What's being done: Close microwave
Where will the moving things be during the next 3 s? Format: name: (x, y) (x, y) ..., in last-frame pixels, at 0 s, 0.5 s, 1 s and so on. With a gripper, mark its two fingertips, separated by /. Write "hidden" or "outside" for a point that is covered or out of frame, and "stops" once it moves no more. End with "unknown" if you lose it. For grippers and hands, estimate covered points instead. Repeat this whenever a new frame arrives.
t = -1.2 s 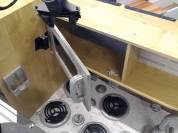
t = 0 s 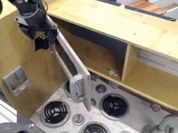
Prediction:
silver microwave door: (70, 64) (70, 64) (70, 64) (75, 60) (84, 53) (86, 49) (86, 49)
black robot gripper: (32, 39)/(52, 43) (37, 54)/(55, 61) (48, 64)/(66, 72) (63, 62)/(82, 70) (78, 57)/(97, 63) (85, 48)/(104, 50) (86, 49)/(105, 51)

